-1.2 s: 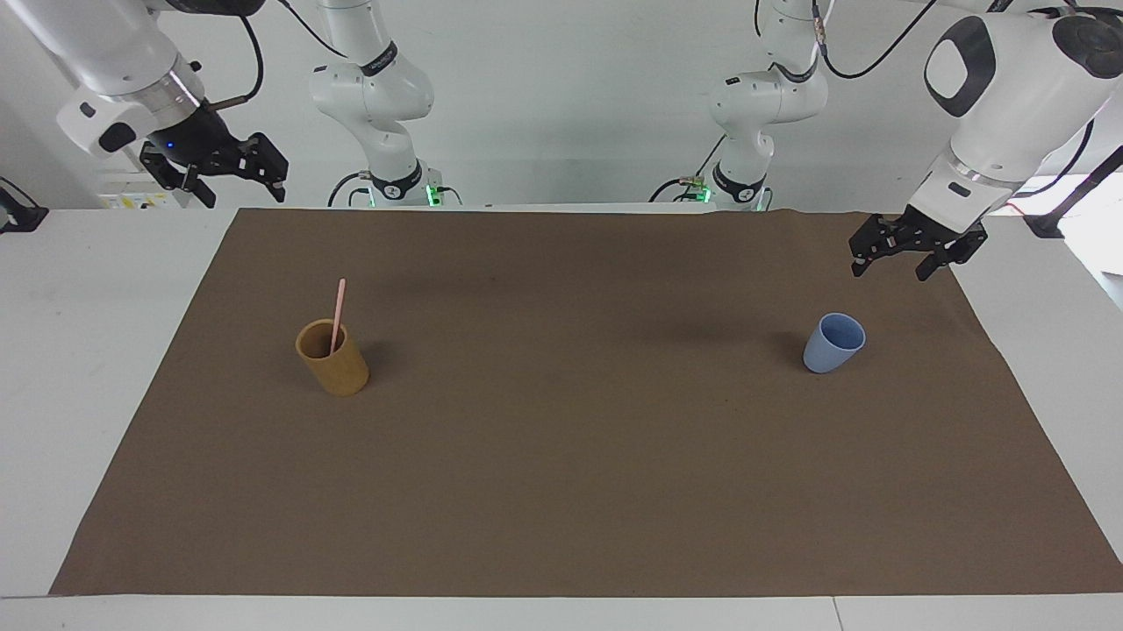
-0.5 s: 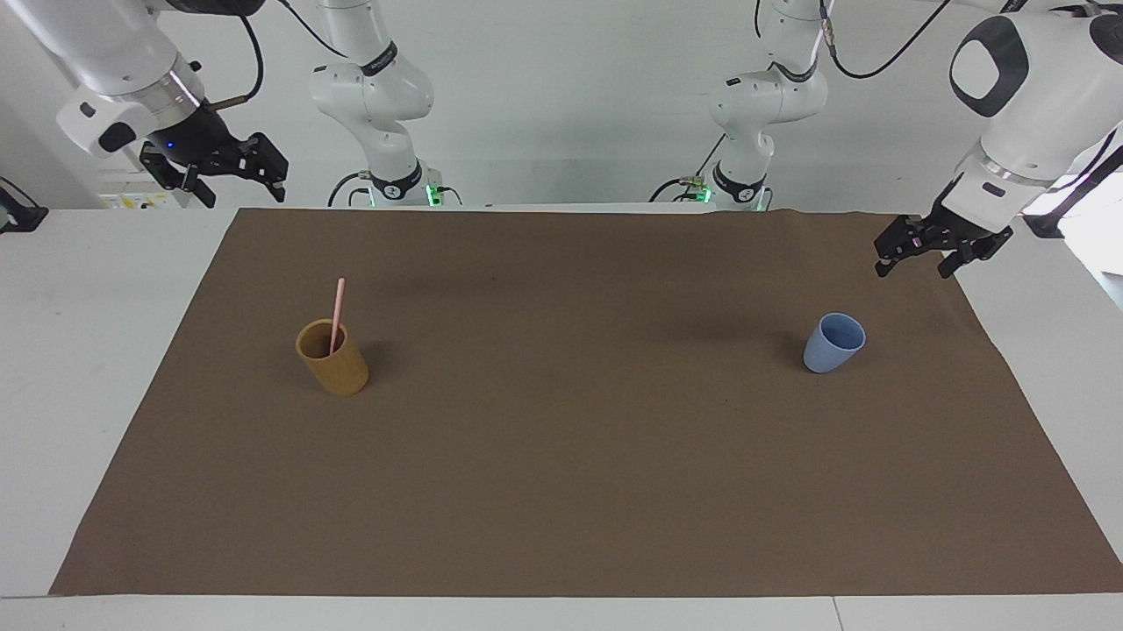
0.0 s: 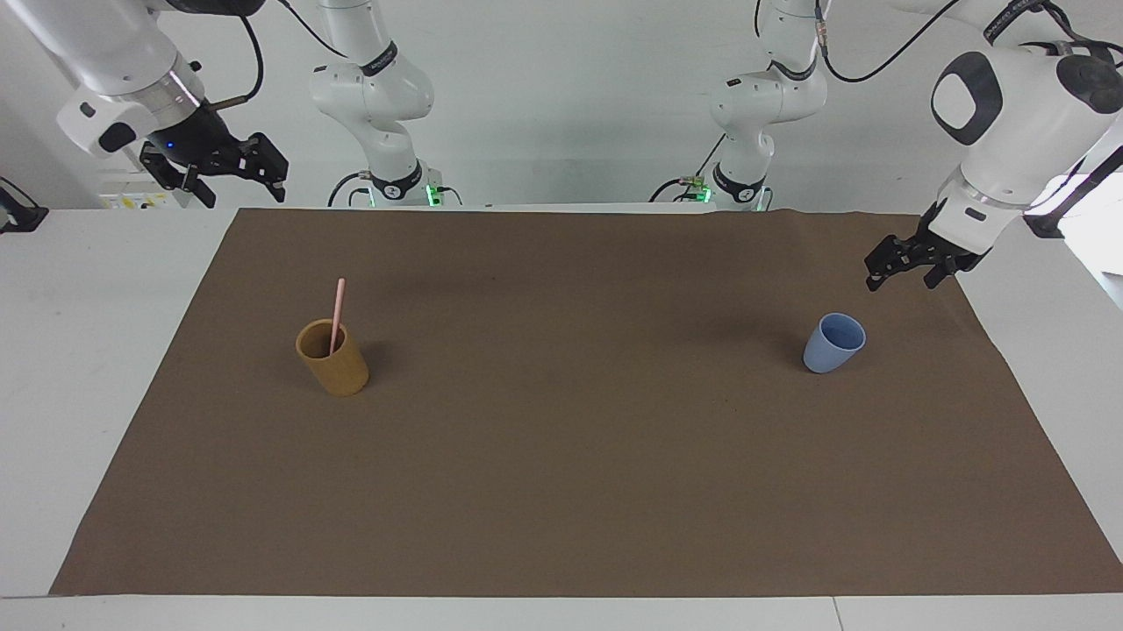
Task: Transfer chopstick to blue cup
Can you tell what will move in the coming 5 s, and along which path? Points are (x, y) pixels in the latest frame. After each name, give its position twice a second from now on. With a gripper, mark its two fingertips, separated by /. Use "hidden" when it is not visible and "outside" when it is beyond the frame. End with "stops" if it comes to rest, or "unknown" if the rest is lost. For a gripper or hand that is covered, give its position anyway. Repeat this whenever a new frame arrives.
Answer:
blue cup: (833, 342) (833, 342) (829, 340) (815, 333) (758, 313) (599, 298) (566, 313) stops
robot's left gripper: (875, 286)/(929, 283) (847, 316)/(891, 308) (837, 329)/(868, 321) (844, 322)/(847, 321) (739, 296)/(742, 295) (613, 289)/(616, 289) (578, 306)/(581, 305) (563, 308)/(594, 303) (591, 296)/(638, 286) (789, 288)/(834, 277) (872, 288)/(930, 283)
robot's right gripper: (215, 203)/(280, 198) (215, 203)/(280, 198) (215, 203)/(280, 198) (215, 203)/(280, 198) (215, 203)/(280, 198) (215, 203)/(280, 198) (215, 203)/(280, 198) (215, 203)/(280, 198) (218, 204)/(283, 198) (269, 254)/(332, 249) (307, 314)/(361, 313)

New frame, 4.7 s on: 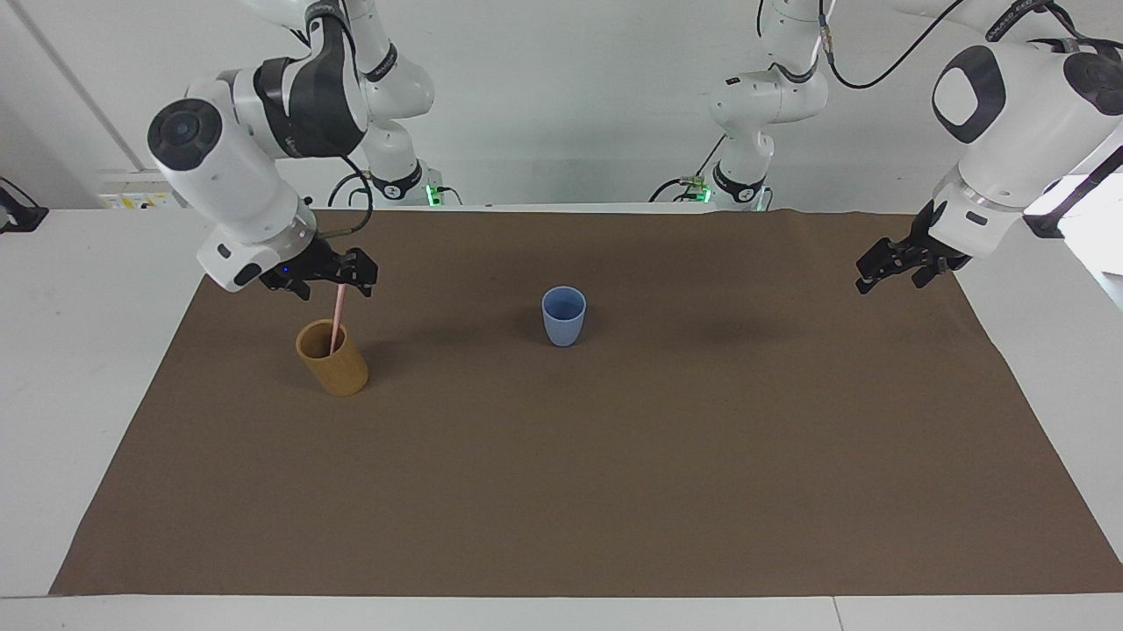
pink chopstick: (335, 330) (335, 330) (335, 330) (339, 331) (343, 326) (366, 299) (520, 279) (581, 272) (577, 282) stops
tan wooden cup: (332, 356) (332, 356) (332, 356) (332, 358) (353, 365) stops
robot's left gripper: (861, 289)/(912, 282) (882, 287)/(943, 282) (860, 282)/(918, 280) stops
robot's right gripper: (308, 291)/(365, 288) (307, 315)/(358, 316) (322, 298)/(364, 299) (339, 298)/(350, 298) (339, 290)/(343, 291) (349, 236)/(354, 236) (576, 214)/(581, 216) (595, 216)/(599, 218) (589, 211)/(595, 215) (538, 230)/(571, 248) (315, 254)/(370, 264)

